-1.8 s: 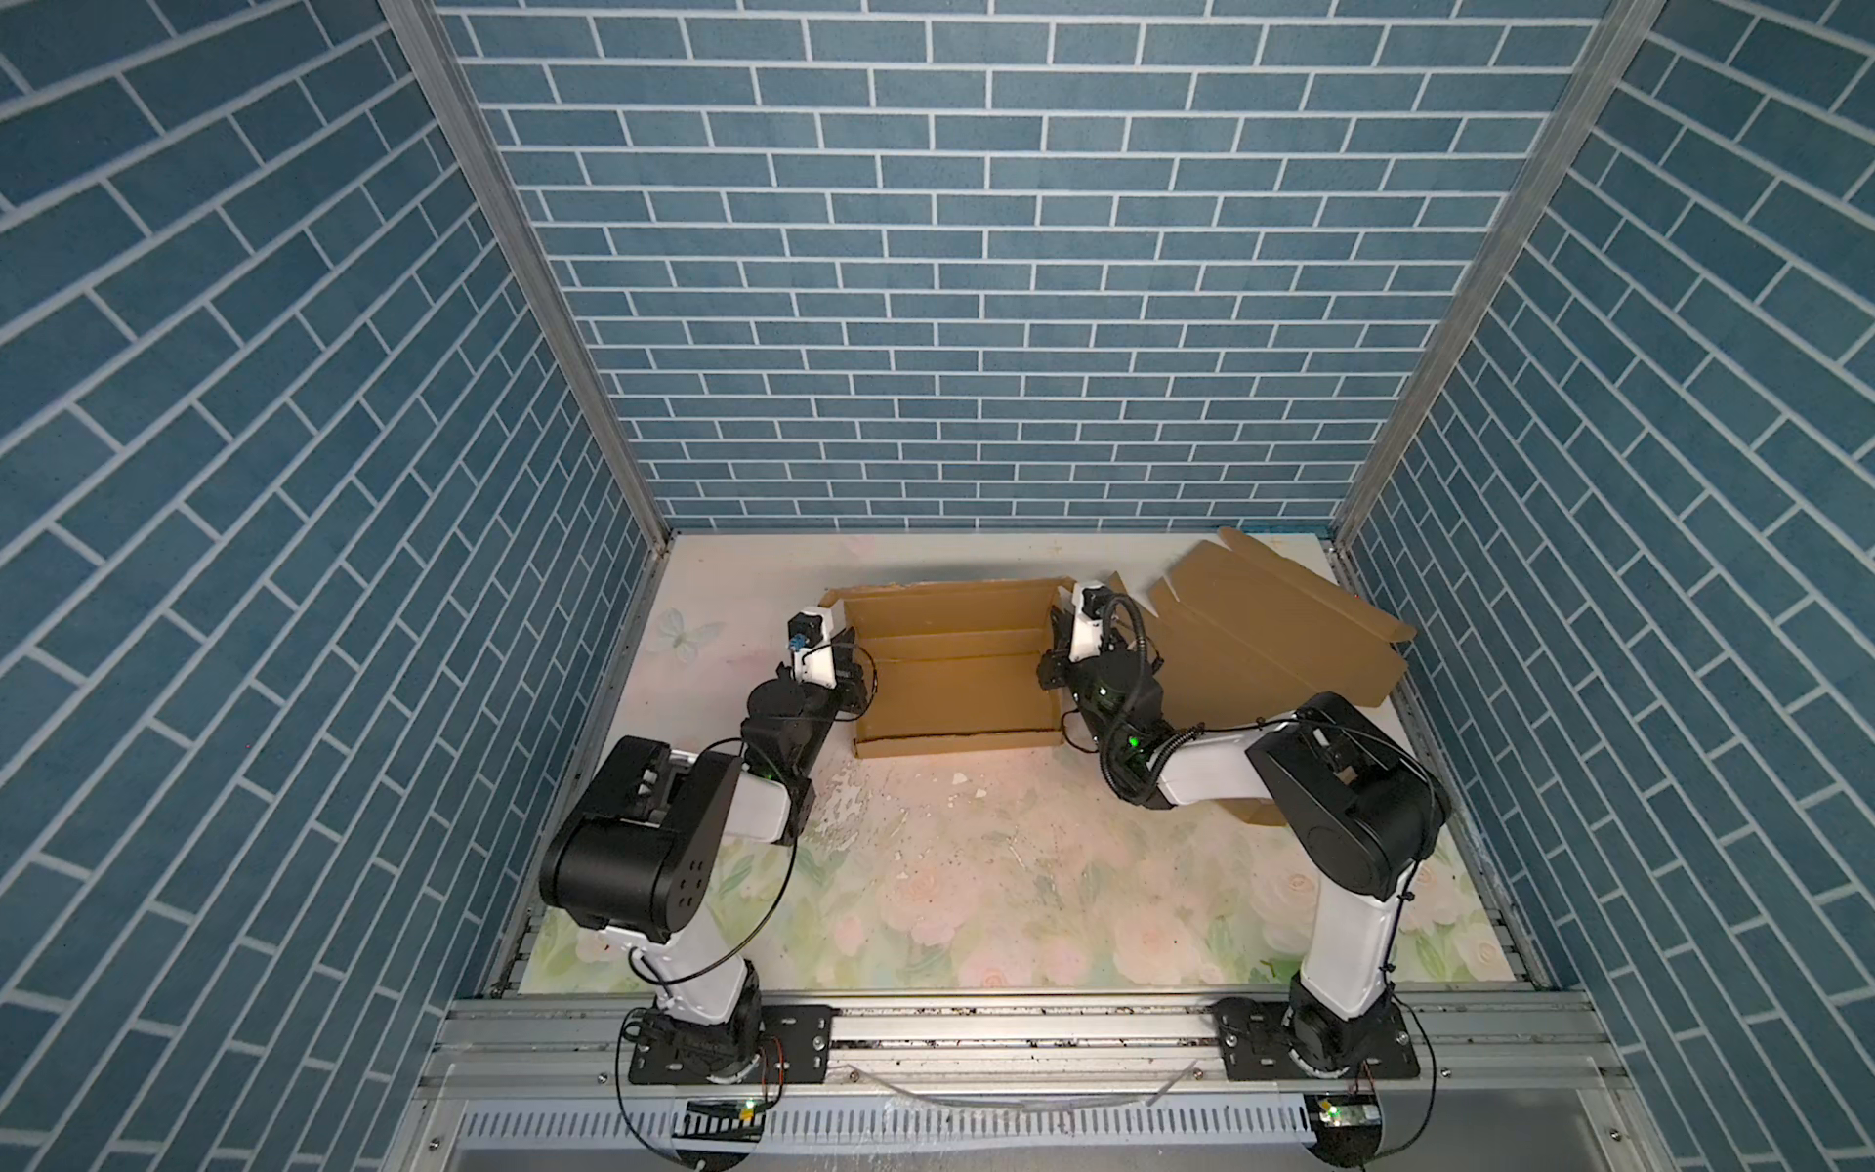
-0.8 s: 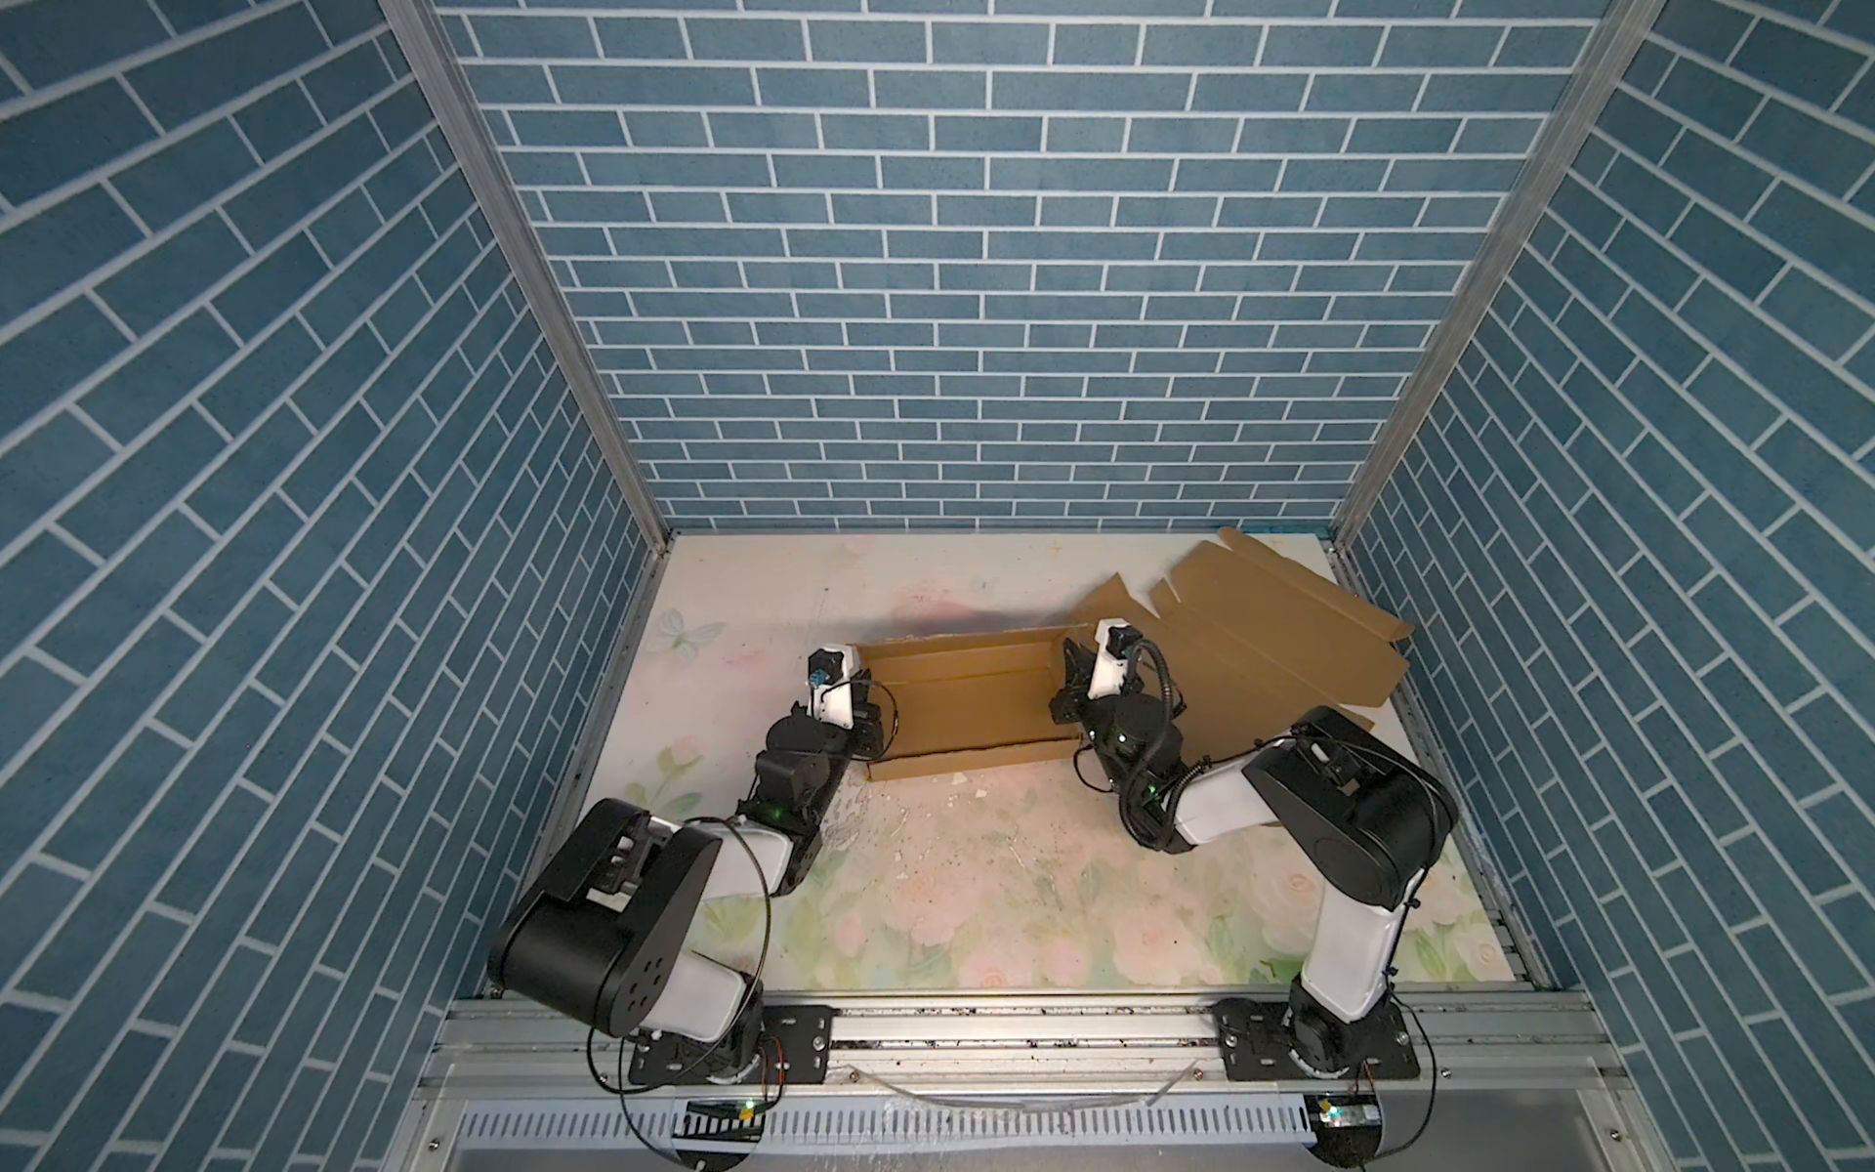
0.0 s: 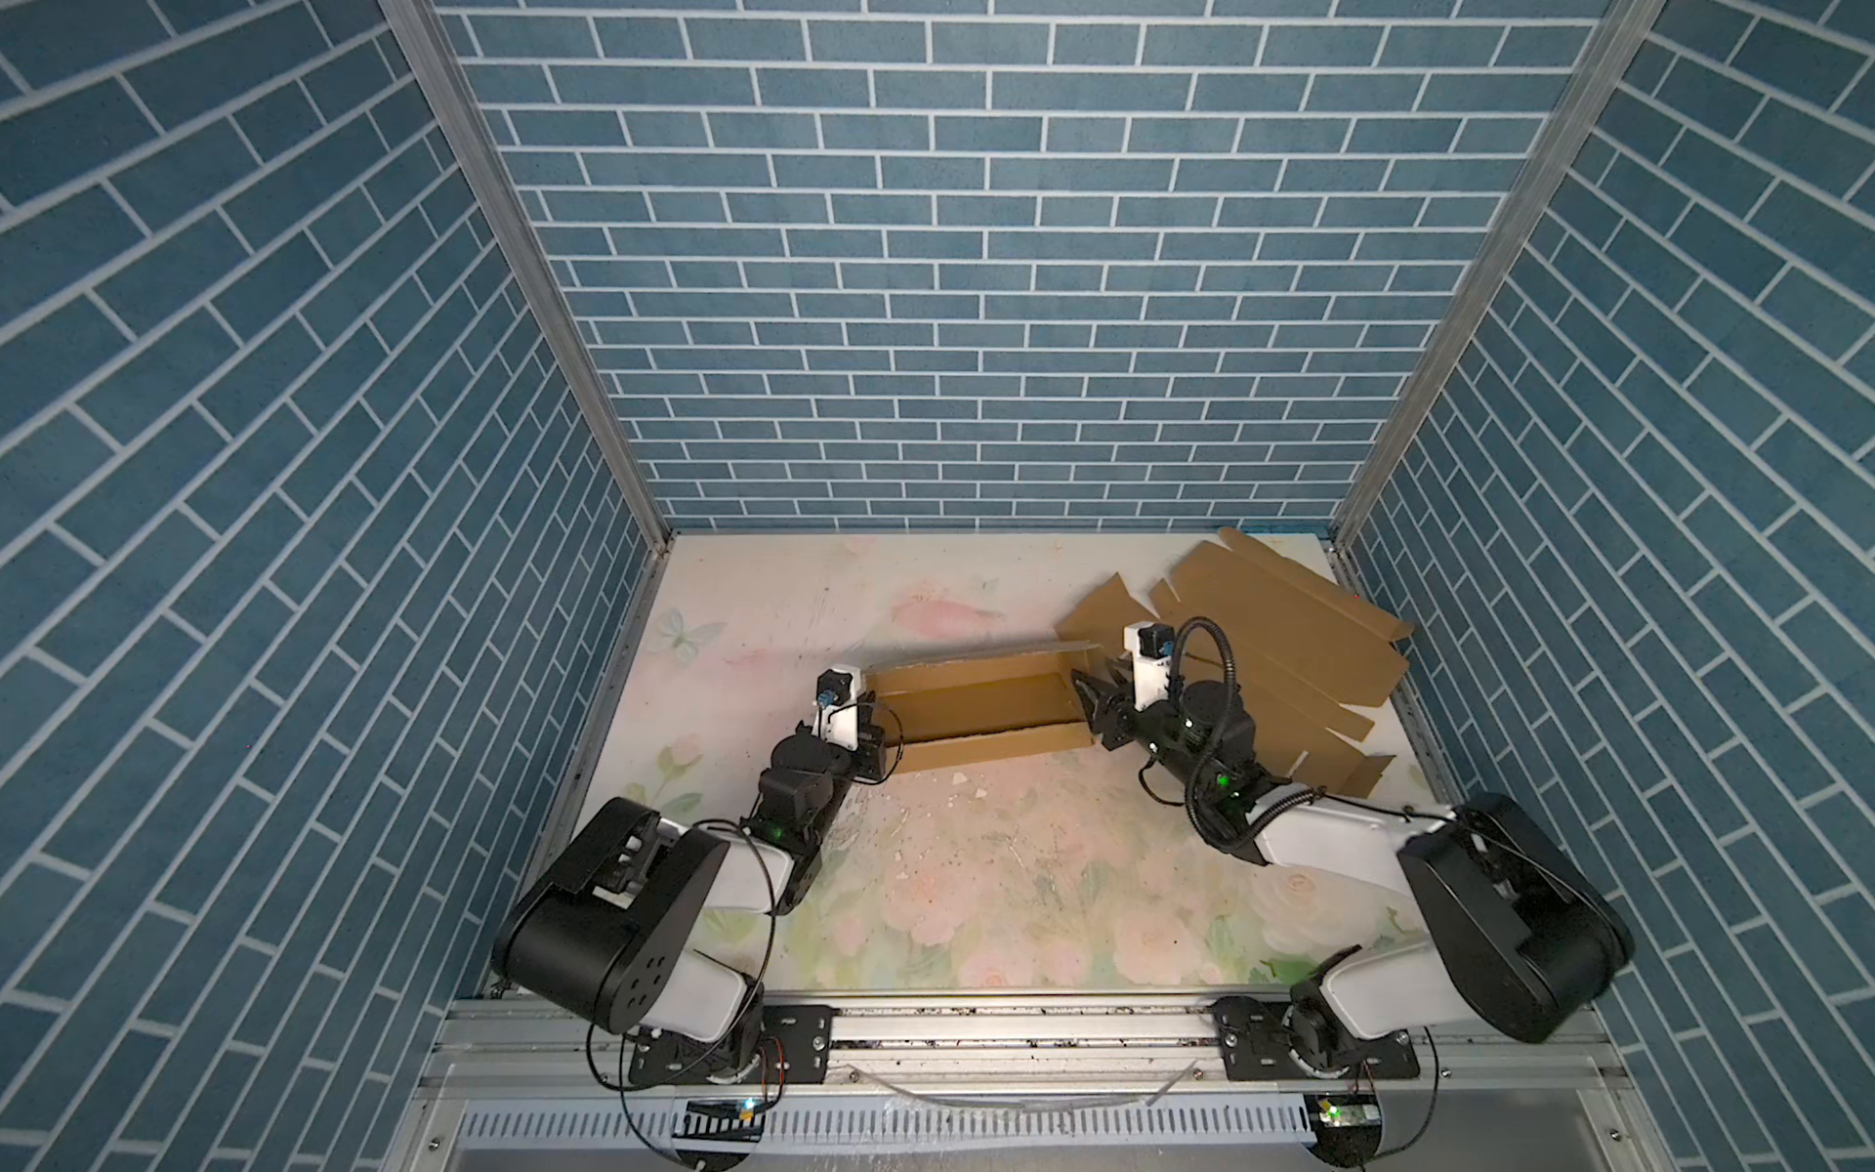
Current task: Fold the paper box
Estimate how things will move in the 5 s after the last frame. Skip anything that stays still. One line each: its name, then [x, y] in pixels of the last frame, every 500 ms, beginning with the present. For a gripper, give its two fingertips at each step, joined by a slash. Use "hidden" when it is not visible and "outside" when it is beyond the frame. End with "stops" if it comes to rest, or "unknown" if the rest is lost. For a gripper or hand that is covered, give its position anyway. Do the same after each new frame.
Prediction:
robot's left gripper: [873, 697]/[874, 697] [877, 698]/[878, 698] [878, 700]/[879, 700] [878, 701]/[879, 701] [878, 704]/[879, 704] [860, 709]/[878, 714] [806, 702]/[835, 705] [812, 673]/[852, 677] [877, 682]/[898, 681] [889, 732]/[908, 729] [848, 682]/[890, 674]
robot's right gripper: [1073, 673]/[1104, 662] [1093, 709]/[1123, 677] [1031, 700]/[1052, 651] [990, 672]/[996, 640] [991, 680]/[992, 675] [992, 707]/[993, 706] [993, 718]/[994, 717] [1000, 757]/[1002, 740] [1002, 780]/[1015, 745] [1009, 745]/[1031, 726] [1080, 662]/[1120, 663]

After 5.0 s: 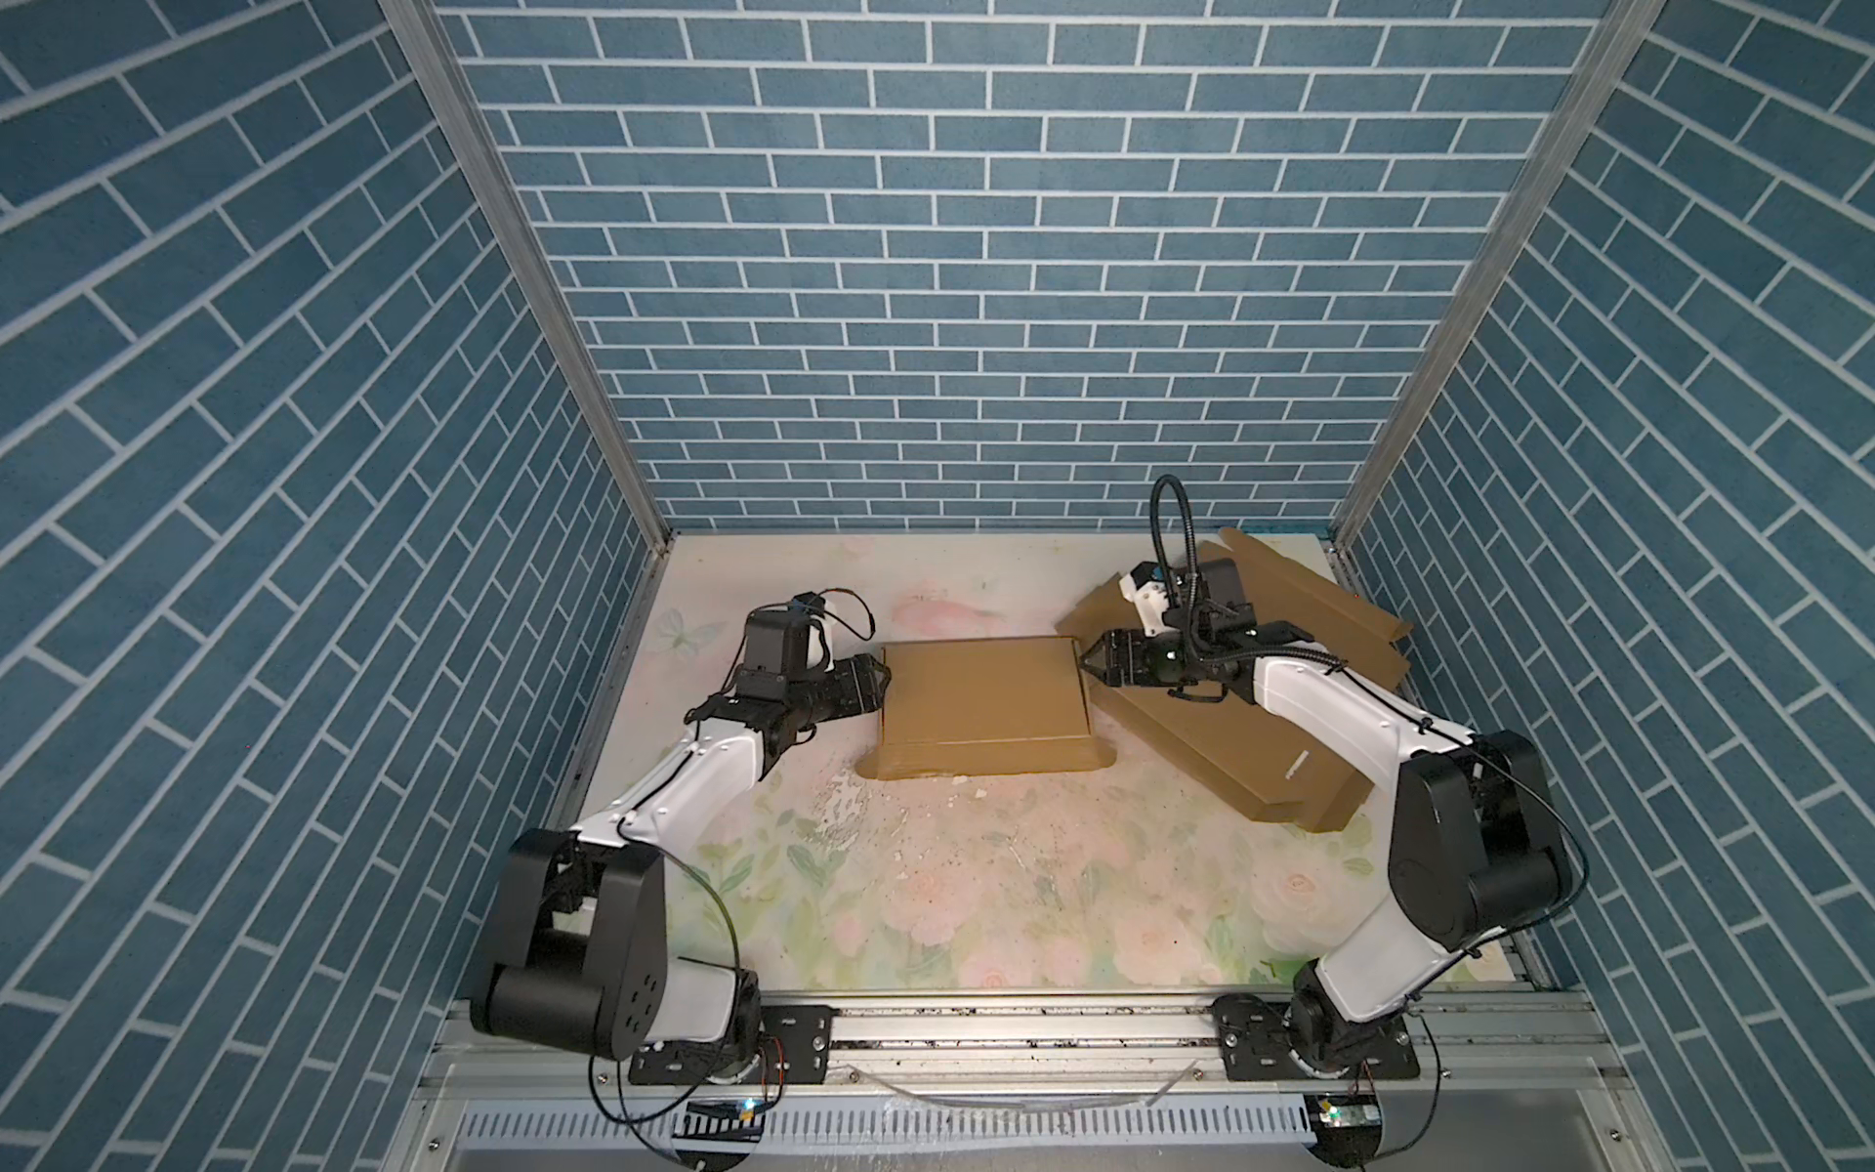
robot's left gripper: [848, 683]/[890, 674] [866, 713]/[907, 698] [879, 704]/[894, 696] [880, 703]/[890, 697] [876, 704]/[889, 696] [825, 667]/[862, 660] [928, 673]/[967, 718] [965, 712]/[983, 774] [953, 711]/[965, 772] [952, 705]/[956, 749] [948, 712]/[952, 748]
robot's right gripper: [1080, 662]/[1120, 663] [1066, 678]/[1108, 695] [1063, 703]/[1102, 727] [1058, 708]/[1094, 737] [1043, 698]/[1068, 726] [1046, 695]/[1060, 723] [1044, 697]/[1055, 727] [1048, 697]/[1057, 728] [1048, 700]/[1057, 732] stops

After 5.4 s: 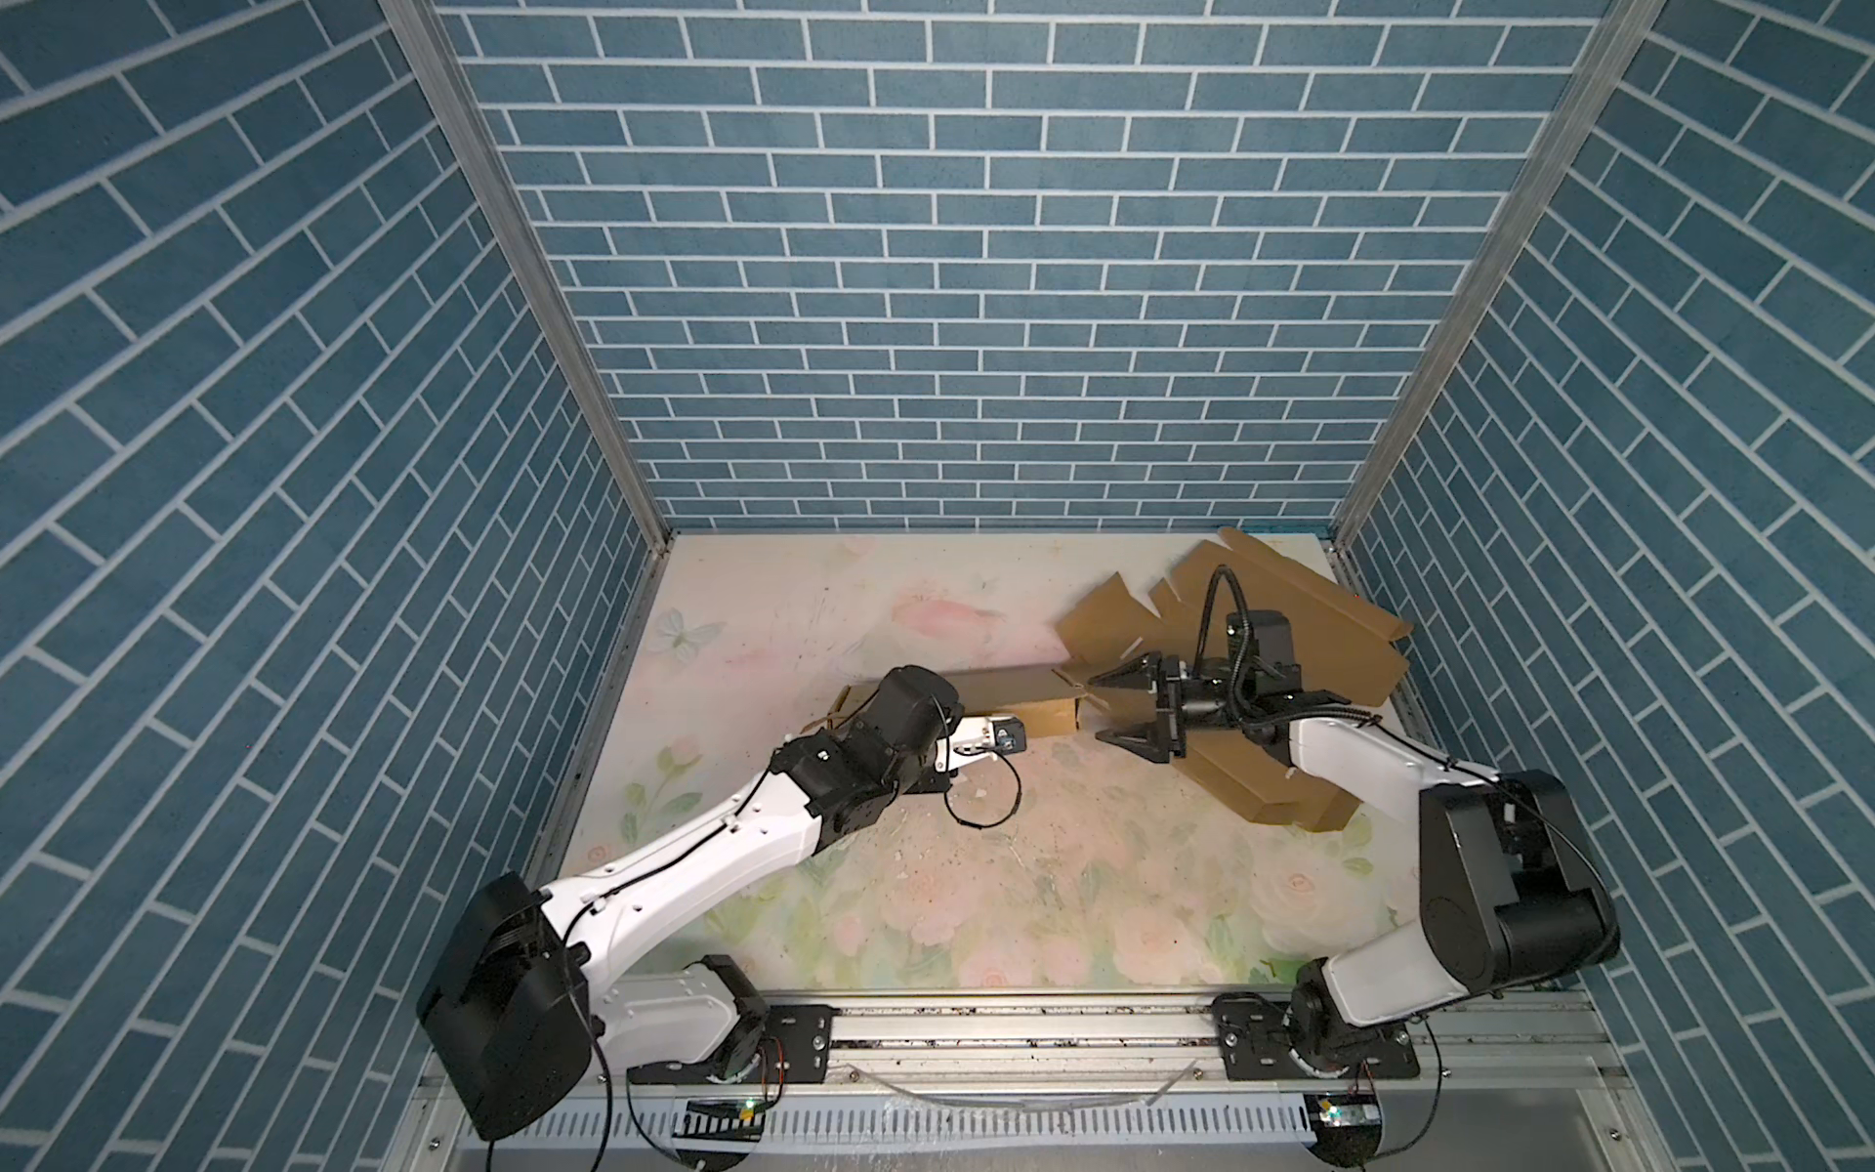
brown cardboard box: [955, 709] [976, 741] [979, 735] stops
robot's right gripper: [1091, 682]/[1097, 732] [1146, 679]/[1169, 703] [1103, 720]/[1135, 725] [1085, 707]/[1113, 710] [1091, 701]/[1119, 698] [1098, 687]/[1118, 677] [1101, 694]/[1112, 689] stops

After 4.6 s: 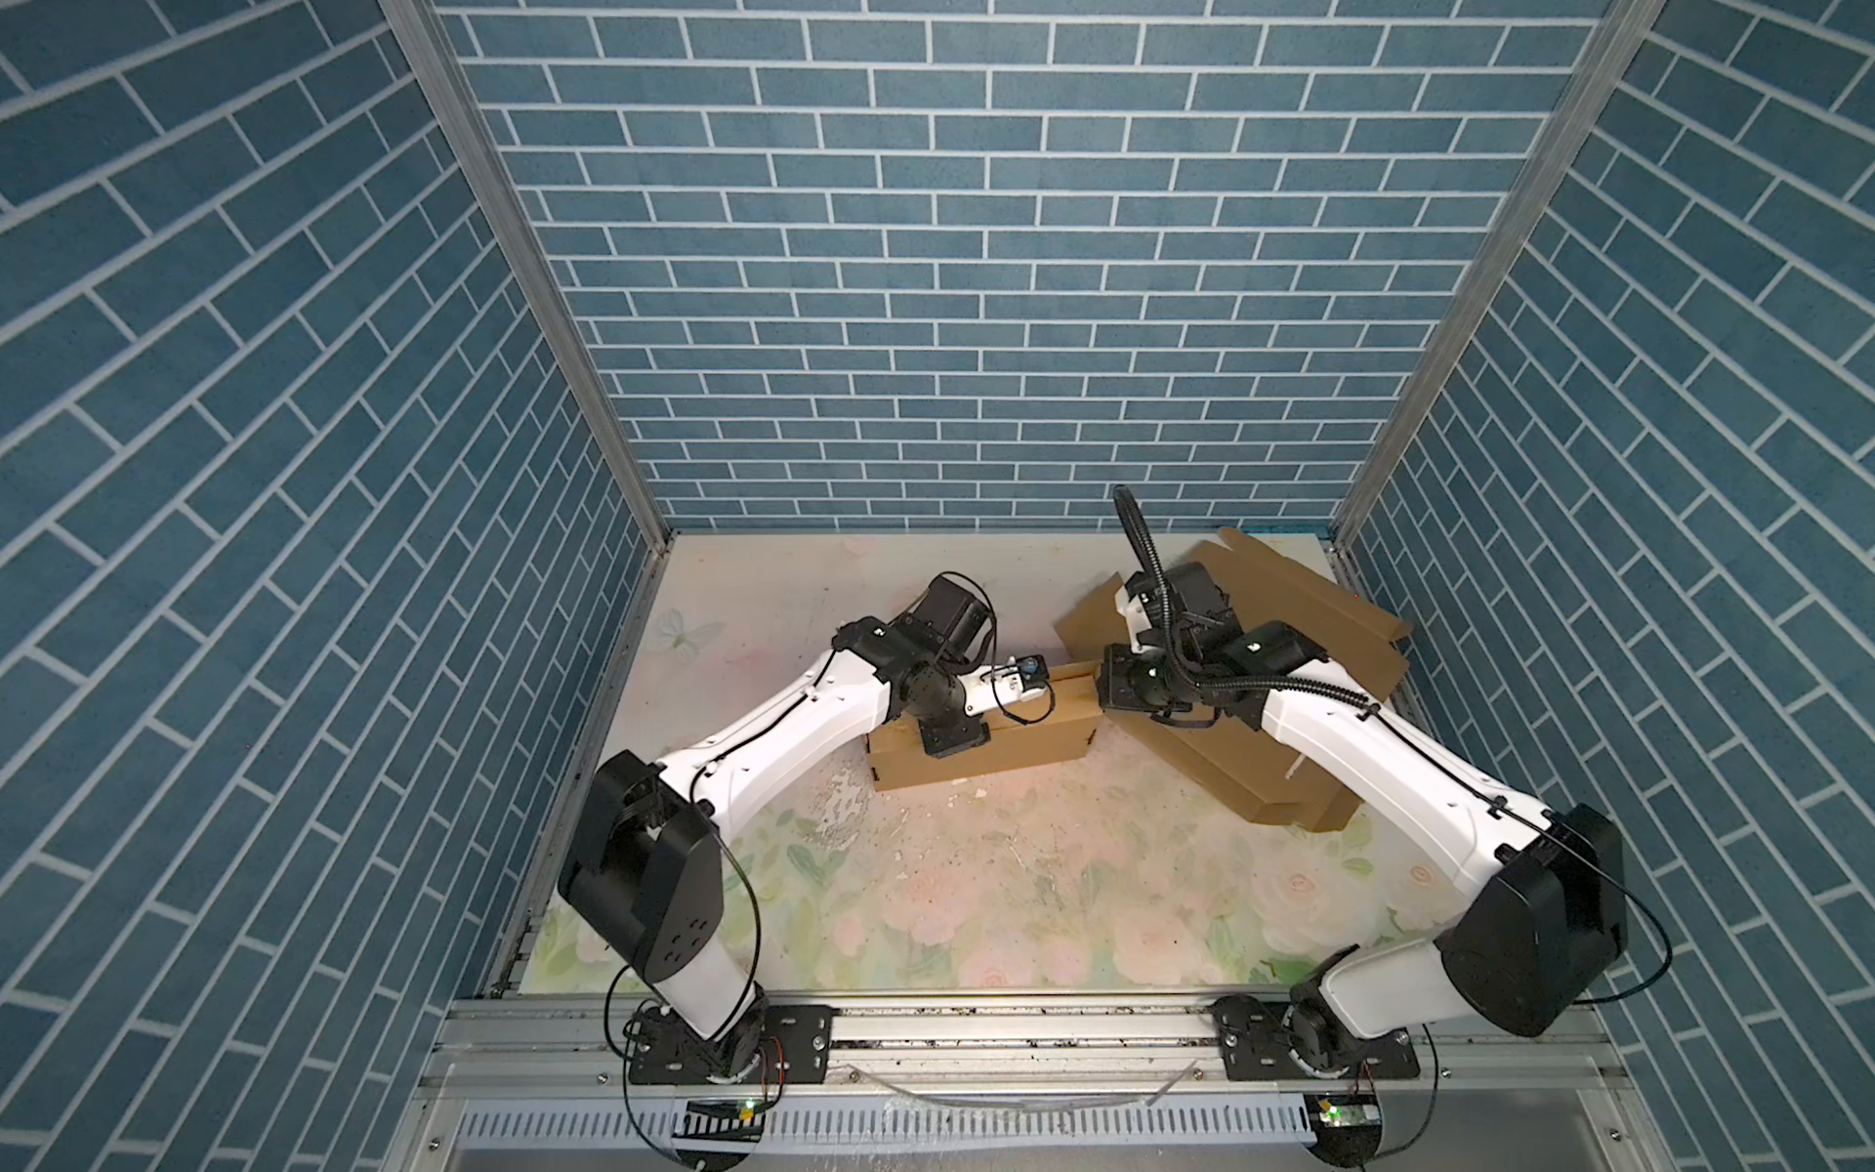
robot's left gripper: [970, 705]/[980, 744] [955, 679]/[973, 736] [865, 654]/[898, 687] [831, 701]/[859, 715] [847, 700]/[861, 707] [861, 695]/[862, 695] stops

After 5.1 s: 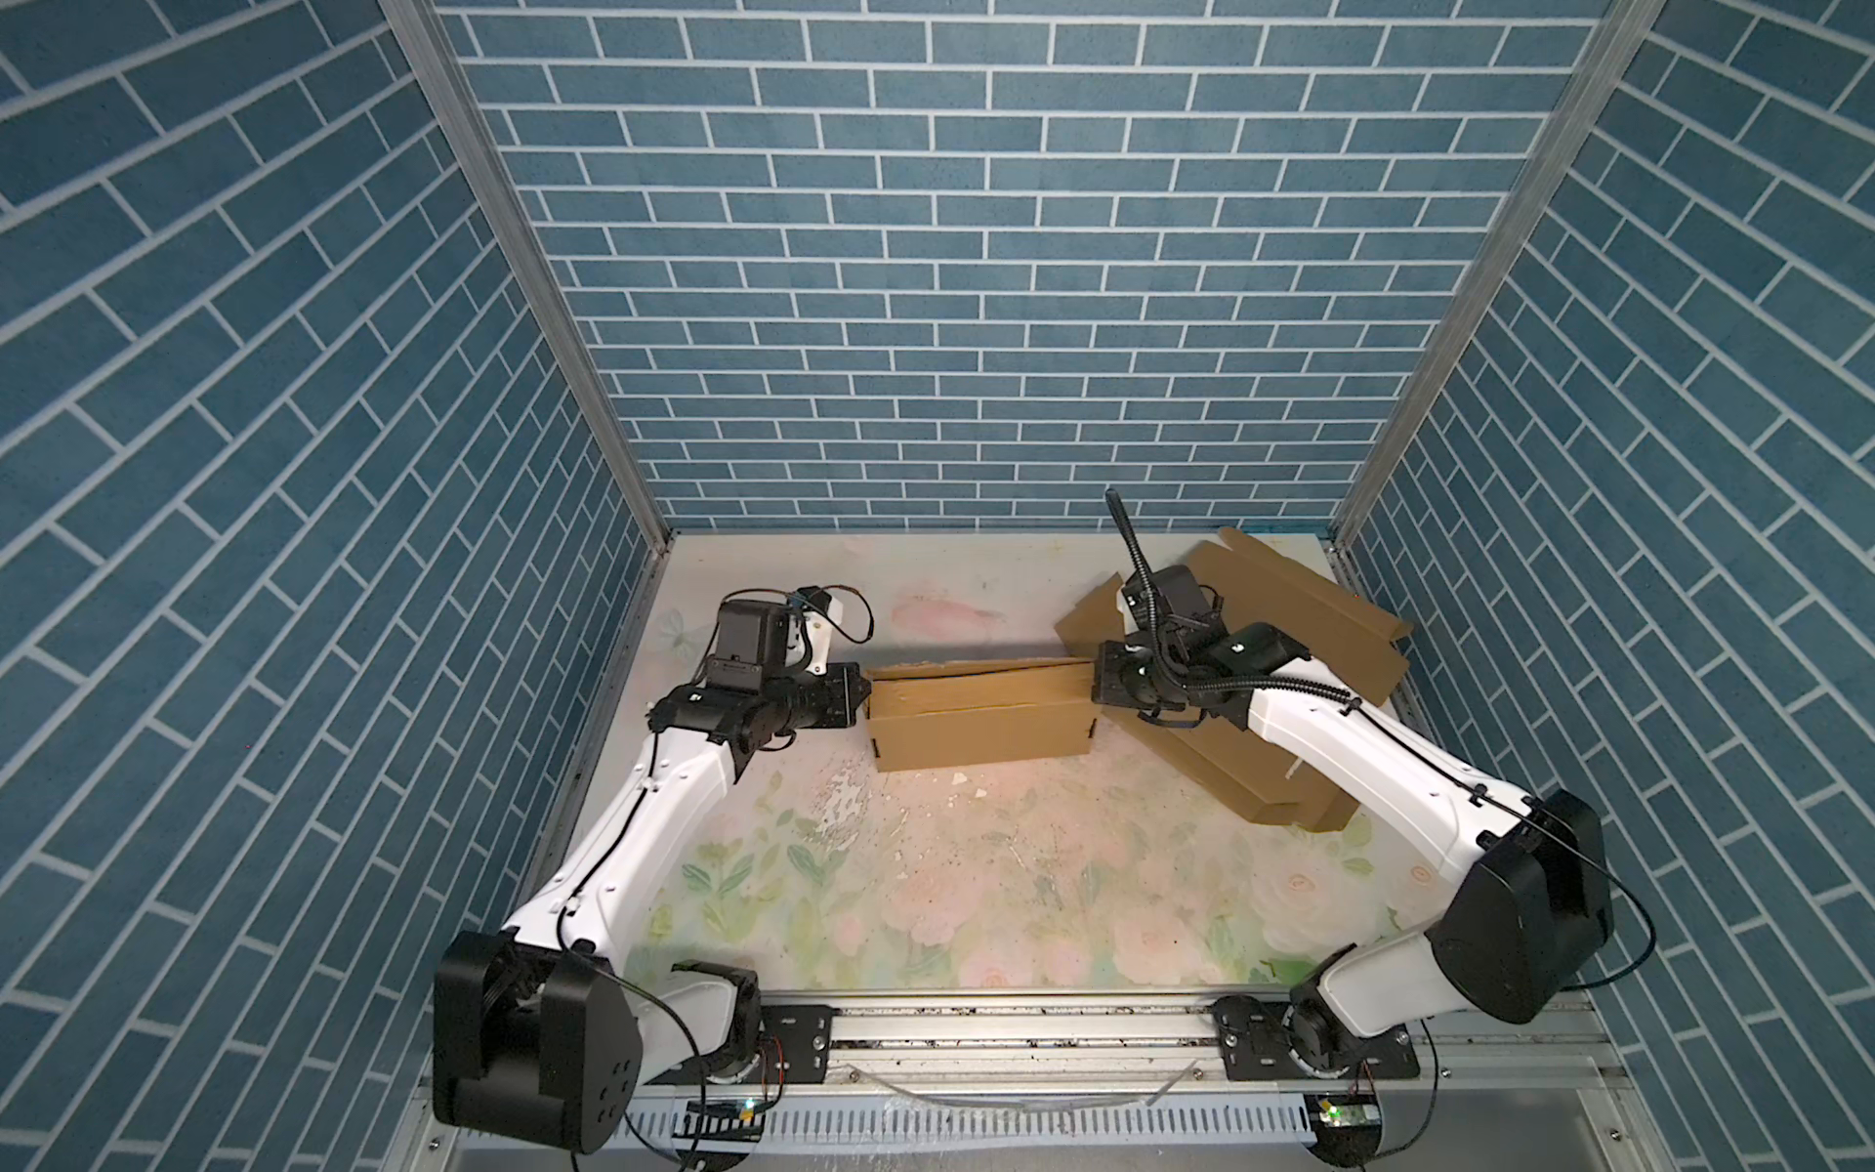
robot's left gripper: [869, 690]/[870, 690] [867, 694]/[868, 694] [866, 694]/[868, 694] [866, 694]/[867, 694] [866, 695]/[867, 695] [867, 704]/[873, 705] [836, 712]/[864, 709] [847, 696]/[874, 686] stops
robot's right gripper: [1099, 681]/[1101, 681] [1096, 682]/[1102, 683] [1105, 665]/[1152, 644] [1024, 715]/[1043, 636] [1002, 708]/[1005, 641] [1000, 700]/[1001, 668] [999, 696]/[1001, 676] [999, 696]/[1001, 677] [997, 696]/[1000, 678] [992, 710]/[1002, 670] [1103, 605]/[1133, 602]

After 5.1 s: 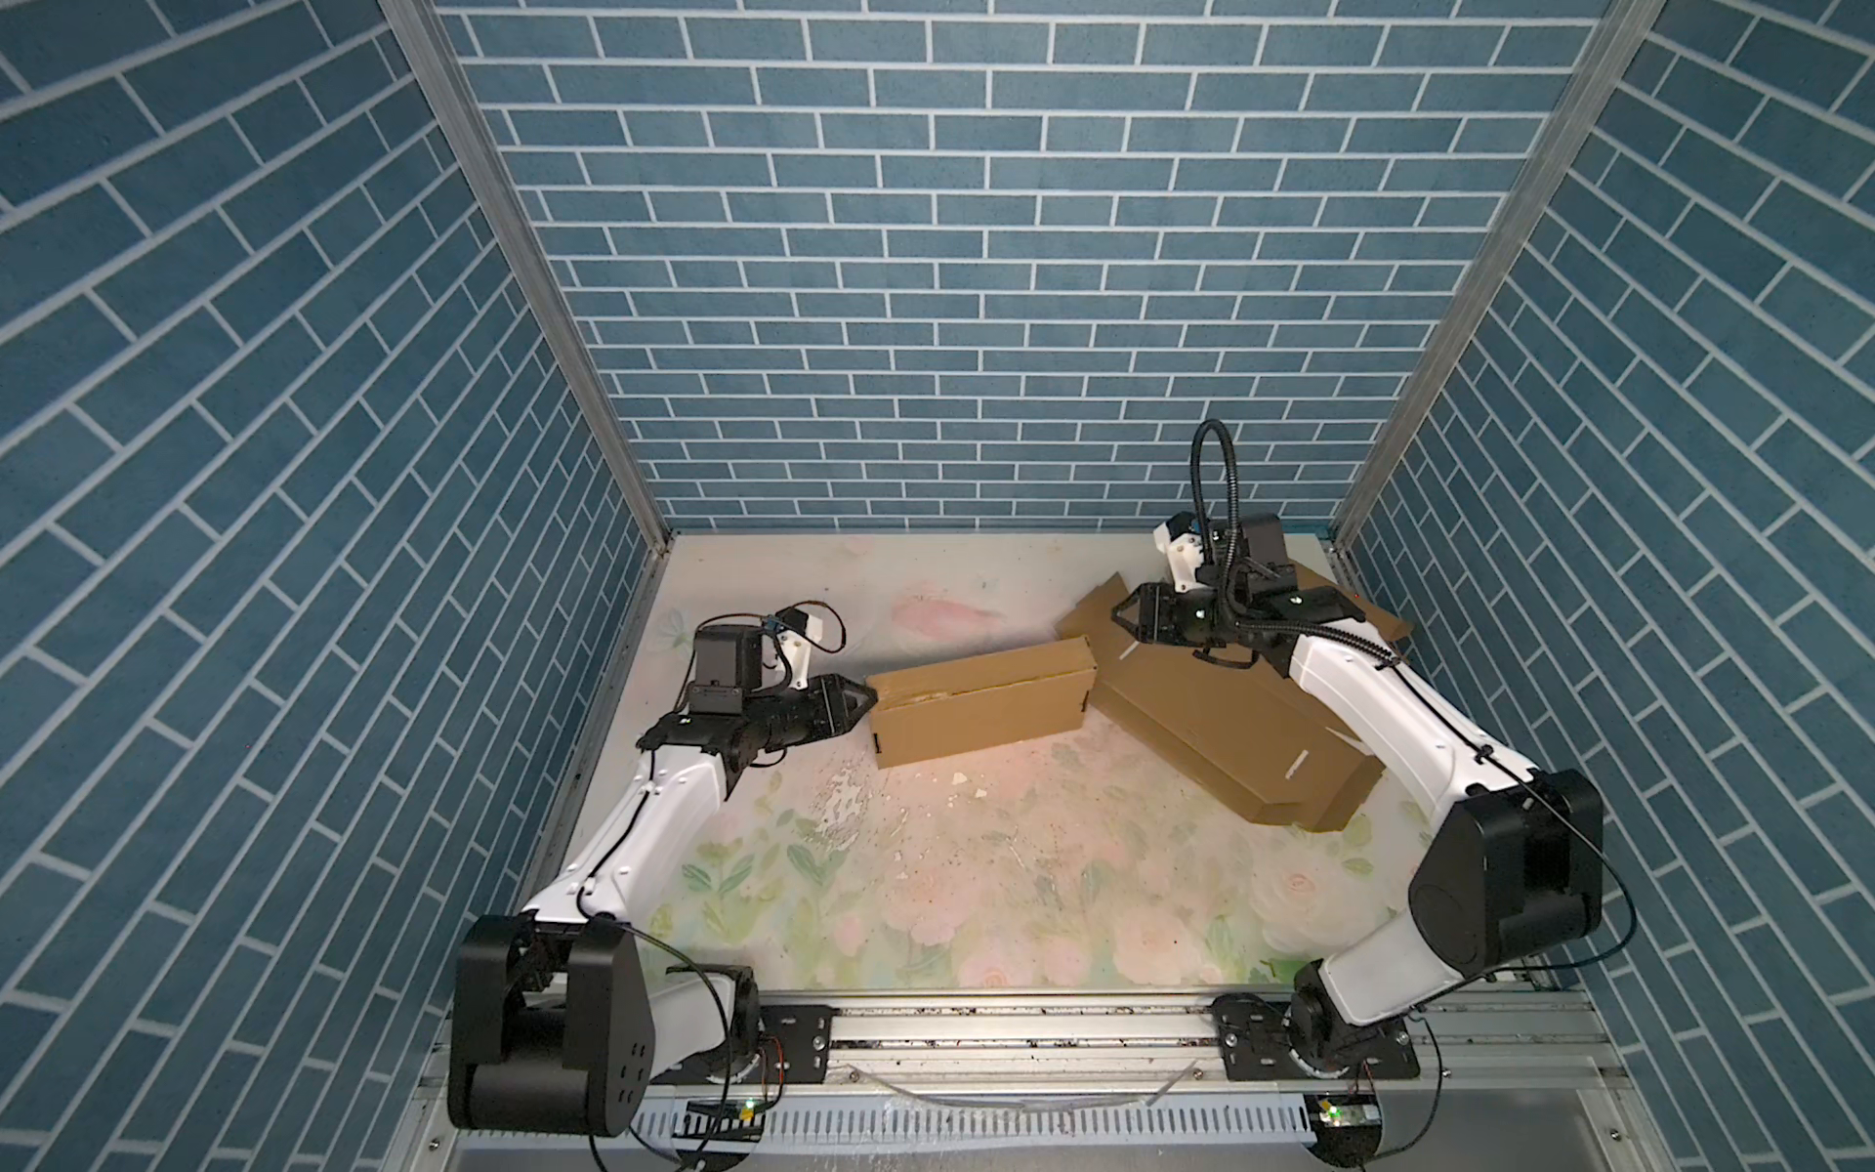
brown cardboard box: [981, 703] [981, 703] [981, 703] [983, 747] [981, 782] [950, 777] [822, 740] [785, 725] [773, 707] [773, 662] [773, 662]
robot's left gripper: [856, 703]/[875, 698] [856, 703]/[875, 698] [859, 701]/[875, 698] [866, 732]/[891, 729] [829, 756]/[880, 751] [788, 734]/[844, 724] [782, 731]/[830, 723] [781, 797]/[832, 776] [789, 759]/[834, 736] [778, 712]/[820, 689] [781, 690]/[846, 679]
robot's right gripper: [1111, 613]/[1138, 616] [1092, 655]/[1107, 659] [1091, 659]/[1100, 661] [1088, 714]/[1105, 713] [1091, 750]/[1130, 755] [1031, 782]/[1063, 794] [907, 744]/[925, 755] [870, 710]/[887, 721] [912, 687]/[939, 703] [1100, 661]/[1140, 674] [1106, 625]/[1152, 639]

